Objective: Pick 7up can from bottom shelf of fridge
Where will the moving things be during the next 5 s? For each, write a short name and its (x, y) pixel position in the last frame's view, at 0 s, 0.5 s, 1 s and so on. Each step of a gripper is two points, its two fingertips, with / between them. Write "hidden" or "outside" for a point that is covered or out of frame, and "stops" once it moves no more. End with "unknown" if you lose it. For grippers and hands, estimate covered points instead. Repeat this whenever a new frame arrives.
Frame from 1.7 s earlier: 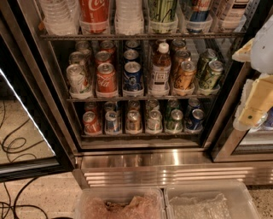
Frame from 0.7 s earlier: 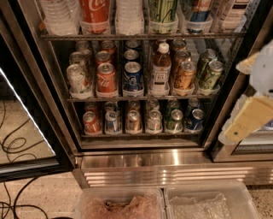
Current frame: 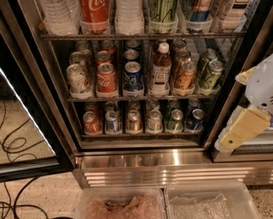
gripper: (217, 148)/(236, 78) (186, 147)/(223, 91) (161, 146)/(207, 103) (147, 143)/(195, 111) (146, 140)/(194, 111) (125, 159)/(173, 141) (119, 163)/(169, 151) (118, 160)/(172, 151) (114, 160)/(168, 153) (109, 162)/(163, 158) (108, 162)/(163, 159)

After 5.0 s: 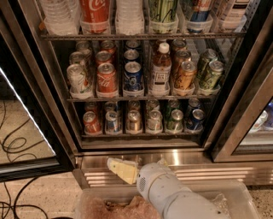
gripper: (108, 162)/(163, 159) (103, 182)/(158, 170) (101, 192)/(153, 175) (102, 190)/(154, 176) (101, 193)/(152, 180) (104, 191)/(155, 178) (104, 190)/(155, 179) (105, 190)/(156, 180) (110, 189)/(162, 181) (115, 182)/(165, 176) (120, 169)/(170, 165)

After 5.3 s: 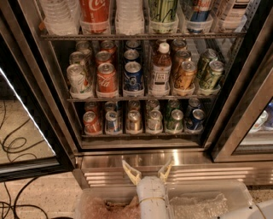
gripper: (123, 160)/(172, 157) (123, 158)/(172, 157) (125, 152)/(173, 148) (124, 151)/(172, 147) (126, 147)/(172, 144) (128, 143)/(173, 140) (130, 139)/(174, 136) (134, 137)/(170, 135) (139, 135)/(165, 133) (141, 134)/(163, 132) (136, 134)/(166, 131)

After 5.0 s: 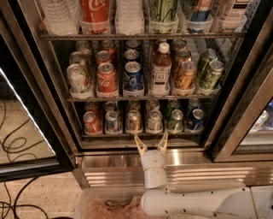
gripper: (136, 134)/(166, 131) (137, 127)/(167, 124) (138, 125)/(167, 122) (140, 123)/(167, 121) (142, 122)/(166, 121) (141, 121)/(166, 120) (140, 121)/(165, 120) (141, 118)/(164, 117) (141, 118)/(163, 117) (142, 118)/(162, 117) (144, 118)/(161, 116)

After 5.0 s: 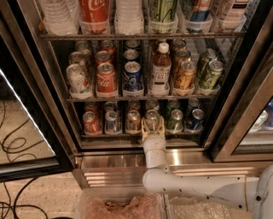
white 7up can: (152, 120) (152, 120) (153, 120) (153, 120) (154, 119) (154, 118) (155, 118) (156, 125) (156, 132) (156, 140) (154, 148)
gripper: (144, 118)/(161, 116) (144, 117)/(161, 116) (144, 117)/(162, 116) (144, 116)/(162, 116) (145, 116)/(163, 115) (145, 116)/(163, 114) (145, 115)/(164, 113) (146, 123)/(165, 120) (146, 132)/(166, 126) (146, 140)/(166, 133) (144, 149)/(164, 141)

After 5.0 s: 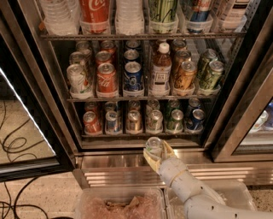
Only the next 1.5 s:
white 7up can: (154, 148) (151, 156) (148, 164) (145, 169)
gripper: (144, 149)/(164, 141) (141, 159)/(160, 148) (137, 169)/(156, 155) (135, 176)/(154, 160)

